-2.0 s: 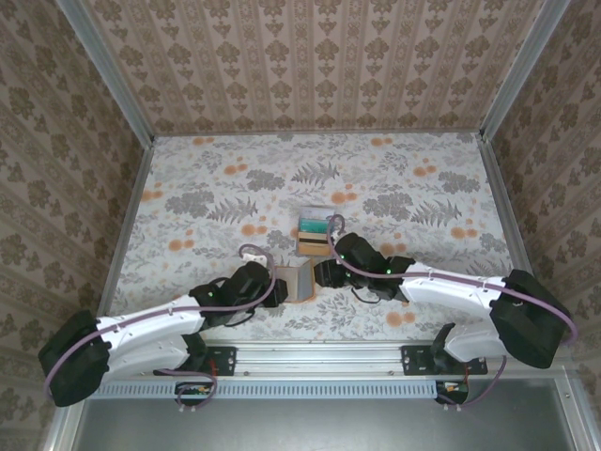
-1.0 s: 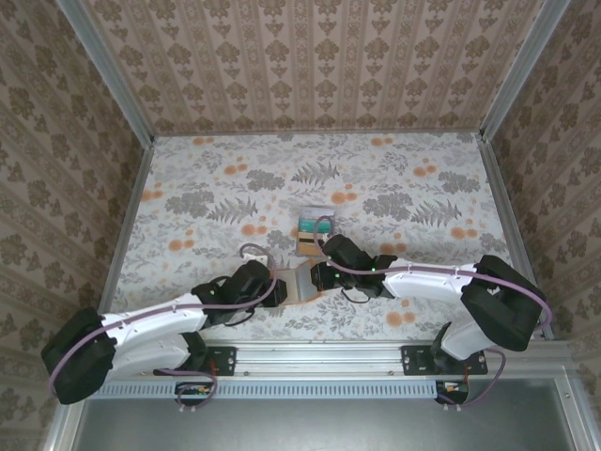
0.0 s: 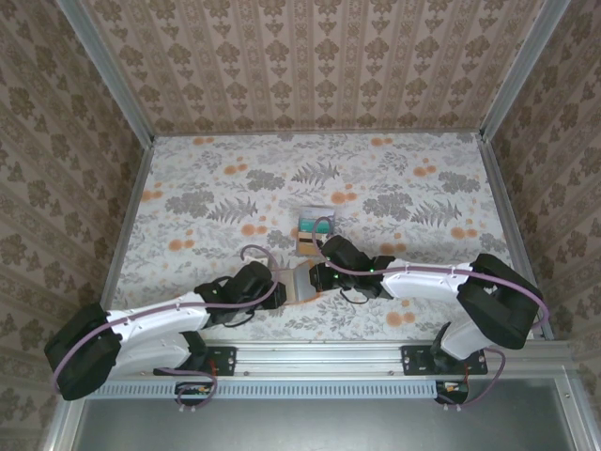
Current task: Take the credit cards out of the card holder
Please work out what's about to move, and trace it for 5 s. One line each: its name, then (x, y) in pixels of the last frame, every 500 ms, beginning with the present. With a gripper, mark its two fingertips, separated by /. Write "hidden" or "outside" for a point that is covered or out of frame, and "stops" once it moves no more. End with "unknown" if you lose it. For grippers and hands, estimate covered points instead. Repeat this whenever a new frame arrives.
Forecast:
robot's left gripper: (274, 293)/(282, 293) (272, 295)/(281, 295) (275, 293)/(287, 292) (278, 291)/(292, 290) (278, 291)/(292, 291) (271, 293)/(285, 293) (270, 296)/(285, 296) (274, 295)/(288, 295) (275, 294)/(298, 294) (281, 291)/(303, 292) (298, 288)/(313, 289)

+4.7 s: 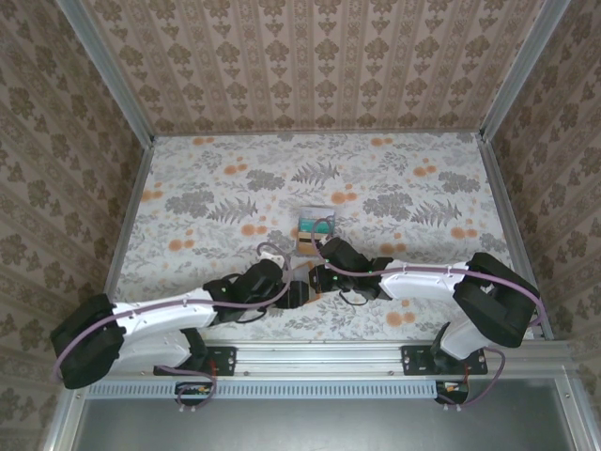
gold credit card: hidden hidden (288, 288) (289, 288) (290, 288) (291, 288) (292, 287) (294, 285) (296, 285) (296, 284) (308, 278)
robot's left gripper: (286, 290)/(306, 291) (303, 288)/(317, 289) (289, 283)/(296, 283) (277, 295)/(278, 295) stops
robot's right gripper: (311, 280)/(313, 279) (321, 275)/(331, 275) (319, 267)/(326, 266) (294, 277)/(299, 276) (297, 284)/(303, 283) (297, 288)/(302, 288) (297, 287)/(298, 287) (305, 284)/(305, 284) (301, 286)/(306, 286) (300, 285)/(301, 285) (316, 279)/(317, 279)

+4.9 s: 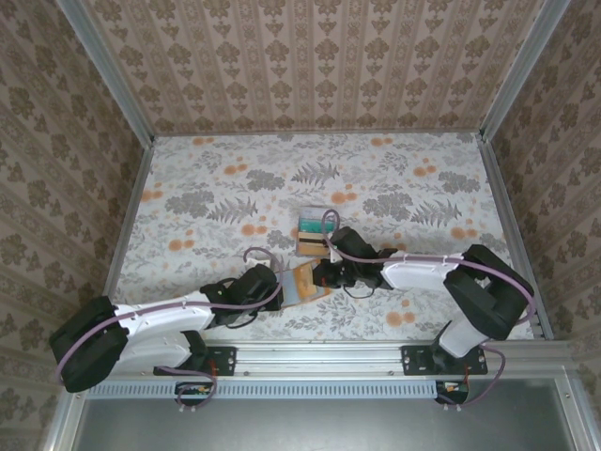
gold credit card: (305, 280) (318, 272) (310, 247) (311, 247) (311, 247) (311, 244) (308, 236) (310, 237) (312, 239) stops
robot's left gripper: (279, 295)/(279, 295) (278, 295)/(278, 295) (266, 288)/(284, 289) (255, 288)/(278, 290) (248, 289)/(277, 290) (247, 290)/(276, 291) (245, 291)/(274, 292) (251, 293)/(274, 292) (258, 294)/(279, 292) stops
robot's right gripper: (313, 281)/(314, 281) (323, 274)/(324, 274) (318, 248)/(319, 247) (319, 248)/(319, 248) (316, 240)/(316, 240) (317, 240)/(318, 240) (319, 235)/(321, 226) (314, 227)/(322, 219) (323, 277)/(334, 273) (315, 274)/(325, 272) (310, 272)/(320, 270)

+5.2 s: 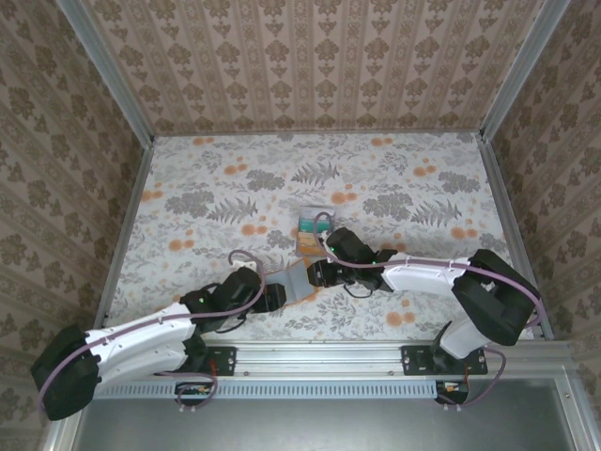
robot's left gripper: (259, 296)/(281, 293) (263, 295)/(278, 293) (267, 295)/(279, 293) (268, 299)/(281, 297) (266, 302)/(279, 300) (270, 299)/(286, 297) (271, 298)/(290, 296) (261, 301)/(280, 298) (263, 301)/(281, 299) (271, 298)/(288, 297) (274, 297)/(292, 295)

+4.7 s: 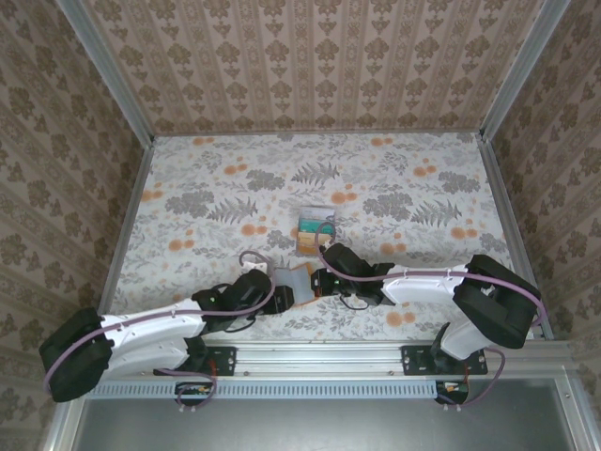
robot's left gripper: (272, 298)/(290, 296) (276, 295)/(296, 294) (290, 287)/(306, 287) (289, 286)/(305, 286) (268, 293)/(276, 292) (270, 295)/(274, 294) (268, 297)/(272, 296) (267, 299)/(268, 299) stops
robot's right gripper: (312, 283)/(313, 283) (311, 283)/(312, 283) (313, 286)/(314, 286) (316, 281)/(320, 281) (315, 275)/(321, 275) (293, 284)/(296, 284) (291, 288)/(295, 288) (290, 289)/(294, 289) (290, 288)/(293, 289) (292, 288)/(292, 288) (295, 288)/(296, 288)

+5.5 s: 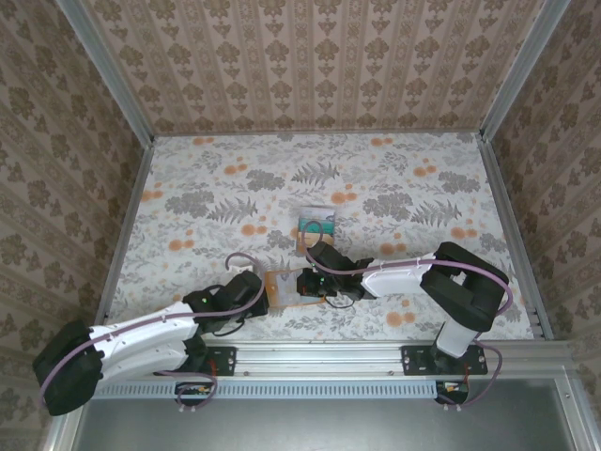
white credit card: (288, 288) (289, 288) (290, 288) (295, 287) (303, 283) (311, 280) (312, 260) (308, 229) (308, 216) stops
robot's left gripper: (264, 300)/(264, 300) (277, 292)/(277, 292) (277, 294)/(277, 294) (279, 294)/(279, 294) (277, 294)/(277, 294) (276, 294)/(276, 294) (272, 292)/(279, 292) (255, 287)/(283, 285) (244, 291)/(271, 289) (239, 295)/(267, 292) (239, 296)/(266, 293)
robot's right gripper: (298, 288)/(299, 288) (298, 287)/(298, 287) (297, 287)/(299, 287) (295, 287)/(298, 287) (300, 286)/(301, 286) (313, 281)/(313, 281) (317, 260)/(318, 260) (315, 229)/(316, 229) (313, 218)/(313, 217) (319, 214)/(319, 213) (319, 216)/(319, 215)

